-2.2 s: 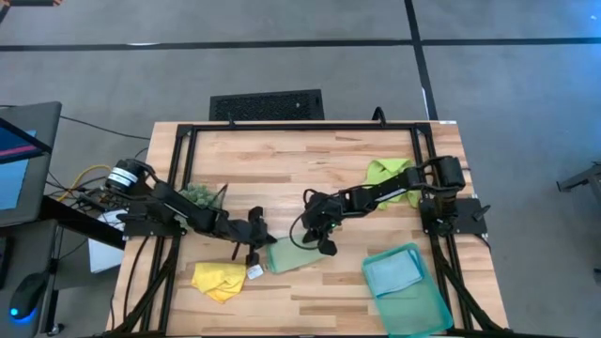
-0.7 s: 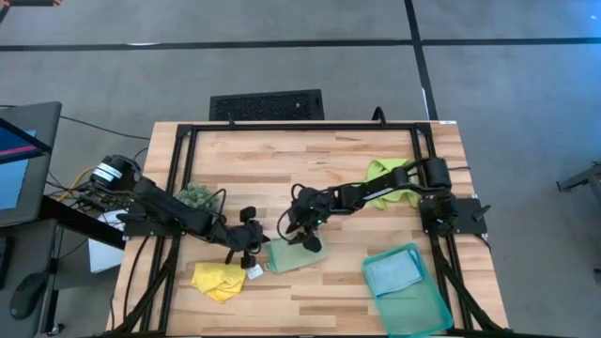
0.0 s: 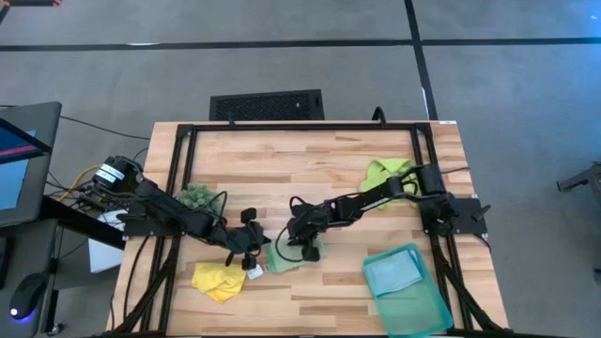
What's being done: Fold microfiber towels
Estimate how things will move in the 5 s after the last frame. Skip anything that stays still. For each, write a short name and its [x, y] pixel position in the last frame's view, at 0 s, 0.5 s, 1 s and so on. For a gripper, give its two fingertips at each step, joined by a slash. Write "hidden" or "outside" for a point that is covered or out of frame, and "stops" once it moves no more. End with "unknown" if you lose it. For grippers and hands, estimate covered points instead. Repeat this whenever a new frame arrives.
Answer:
pale green folded towel: [294, 253] [319, 257] [344, 262] [405, 302] [402, 308] [393, 301] [393, 301] [393, 301] [399, 303] [400, 297] [393, 288]
teal plastic tray: [407, 292] [407, 292] [407, 292] [407, 292] [404, 294] [397, 294] [398, 294] [399, 294] [403, 295] [401, 288] [395, 279]
light blue folded towel: [393, 272] [393, 272] [393, 272] [393, 272] [393, 274] [391, 271] [391, 270] [391, 269] [392, 269] [386, 266] [384, 257]
robot's left gripper: [271, 242]/[271, 242] [270, 237]/[270, 237] [270, 238]/[270, 238] [276, 231]/[276, 231] [280, 230]/[280, 230] [280, 229]/[280, 229] [282, 229]/[282, 229] [282, 228]/[282, 228] [282, 226]/[282, 226] stops
robot's right gripper: [293, 246]/[293, 245] [308, 241]/[308, 240] [350, 253]/[350, 252] [409, 291]/[409, 290] [398, 299]/[398, 297] [390, 291]/[390, 289] [386, 293]/[387, 283] [411, 300]/[412, 297] [417, 297]/[417, 296] [416, 293]/[418, 289] [382, 294]/[382, 292]

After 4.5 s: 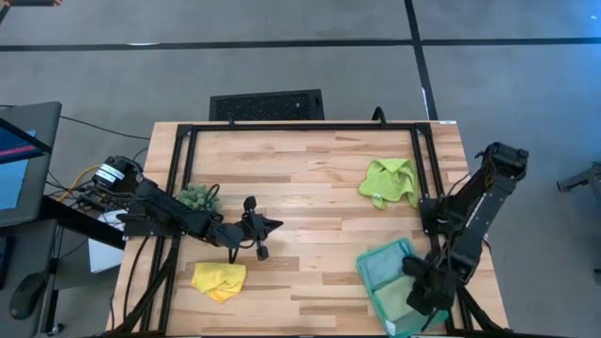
pale green folded towel: [400, 297] [393, 288] [387, 279] [388, 276] [389, 272] [390, 272] [348, 260] [336, 243] [324, 227] stops
teal plastic tray: [401, 288] [395, 279] [389, 270] [390, 268] [392, 265] [392, 265] [349, 249] [336, 233] [323, 218] stops
light blue folded towel: [386, 266] [384, 257] [381, 249] [383, 246] [384, 243] [384, 242] [347, 229] [335, 214] [324, 199] stops
robot's left gripper: [283, 223]/[283, 223] [284, 223]/[284, 223] [283, 222]/[283, 222] [283, 222]/[283, 222] [284, 218]/[284, 218] [284, 218]/[284, 218] [275, 218]/[275, 218] [270, 230]/[270, 230] [278, 237]/[278, 237] [281, 237]/[281, 237] [281, 213]/[281, 213]
robot's right gripper: [416, 293]/[418, 289] [382, 294]/[382, 292] [370, 273]/[370, 271] [408, 263]/[408, 263] [406, 254]/[406, 253] [380, 280]/[380, 280] [336, 261]/[336, 260] [301, 220]/[301, 219] [335, 213]/[335, 212] [383, 216]/[385, 211] [376, 205]/[377, 203]

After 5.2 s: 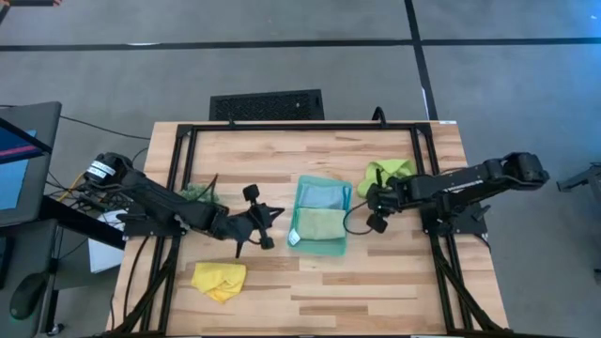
pale green folded towel: [321, 223] [321, 223] [321, 223] [321, 223] [321, 223] [321, 223] [321, 225] [296, 213] [297, 182] stops
teal plastic tray: [320, 215] [320, 215] [320, 215] [320, 215] [320, 215] [320, 215] [321, 216] [297, 205] [295, 175] stops
light blue folded towel: [322, 196] [322, 196] [322, 196] [322, 196] [322, 196] [322, 196] [327, 197] [309, 187] [295, 157] stops
lime green towel: [387, 181] [371, 236] [358, 245] [357, 253] [371, 255] [372, 255] [372, 255] [368, 253] stops
robot's left gripper: [284, 209]/[284, 209] [298, 227]/[298, 227] [311, 233]/[311, 233] [322, 232]/[323, 236] [308, 194]/[311, 200] [294, 176]/[300, 182] [303, 179]/[307, 183] [288, 164]/[288, 164] [268, 142]/[272, 144] [276, 153]/[286, 160] [316, 197]/[320, 211]
robot's right gripper: [374, 207]/[375, 206] [371, 227]/[371, 227] [370, 215]/[370, 214] [395, 255]/[395, 255] [394, 236]/[395, 232] [356, 209]/[363, 196] [350, 211]/[356, 200] [352, 223]/[356, 213] [353, 227]/[357, 217] [362, 255]/[363, 244] [365, 256]/[365, 246]

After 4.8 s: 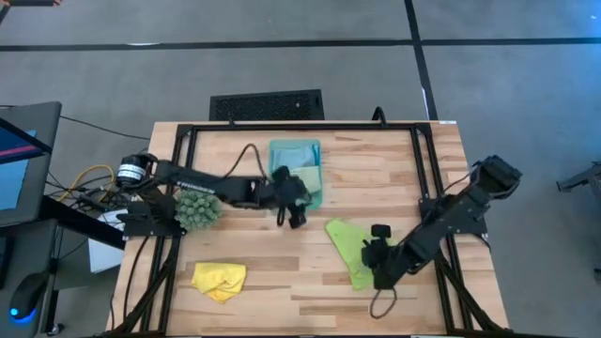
lime green towel: [366, 253] [367, 255] [367, 255] [366, 255] [365, 255] [365, 256] [366, 258] [372, 272] [373, 276] [370, 275] [368, 276]
robot's left gripper: [305, 186]/[310, 199] [317, 198]/[321, 213] [316, 198]/[319, 213] [318, 218]/[316, 234] [331, 237]/[327, 250] [336, 235]/[334, 248] [332, 232]/[332, 236] [315, 238]/[315, 238] [340, 269]/[339, 280] [363, 271]/[365, 287] [367, 259]/[371, 274]
robot's right gripper: [366, 263]/[366, 252] [368, 258]/[367, 250] [370, 258]/[370, 257] [368, 256]/[368, 256] [374, 246]/[374, 246] [380, 243]/[380, 243] [385, 247]/[385, 247] [402, 263]/[402, 263] [399, 260]/[399, 259] stops

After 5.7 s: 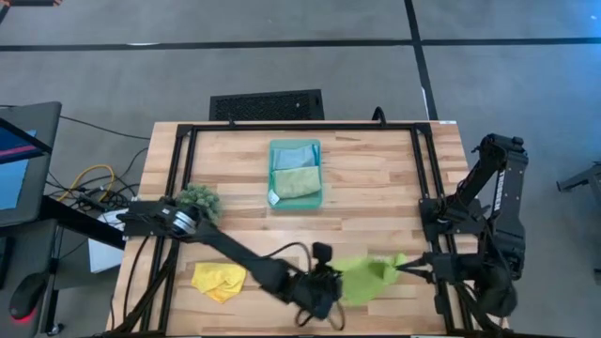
lime green towel: [364, 278] [327, 283] [302, 281] [285, 276] [281, 278] [281, 278] [296, 283] [322, 266] [330, 258] [338, 250] [338, 250]
robot's left gripper: [344, 272]/[344, 272] [296, 266]/[296, 266] [291, 238]/[291, 238] [279, 255]/[279, 255] [273, 270]/[273, 270] [271, 270]/[271, 270] [279, 251]/[279, 258] [303, 222]/[303, 236] [291, 214]/[293, 224] [282, 229]/[285, 237] [310, 256]/[312, 265]
robot's right gripper: [397, 267]/[397, 267] [399, 274]/[399, 274] [382, 236]/[382, 235] [343, 254]/[343, 249] [307, 246]/[309, 233] [299, 241]/[301, 233] [340, 252]/[340, 252] [375, 240]/[375, 239] [374, 241]/[374, 240] [371, 206]/[373, 203] [371, 243]/[376, 228]

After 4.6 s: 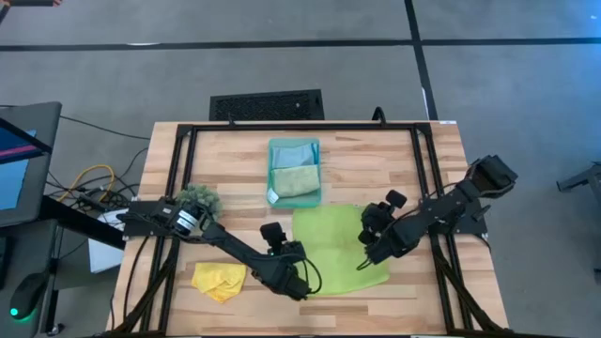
robot's left gripper: [283, 232]/[286, 240] [313, 258]/[315, 267] [296, 250]/[298, 259] [300, 265]/[301, 275] [299, 266]/[300, 275] [301, 267]/[302, 277] [301, 259]/[303, 269] [305, 261]/[306, 271] [306, 264]/[308, 273] [312, 263]/[314, 272] [313, 261]/[315, 270]
robot's right gripper: [368, 208]/[372, 203] [372, 246]/[377, 231] [357, 250]/[359, 240] [354, 232]/[354, 230] [368, 208]/[369, 207] [370, 211]/[376, 203] [382, 291]/[378, 279] [375, 286]/[375, 285] [380, 298]/[377, 289] [376, 300]/[375, 300] [379, 293]/[378, 293]

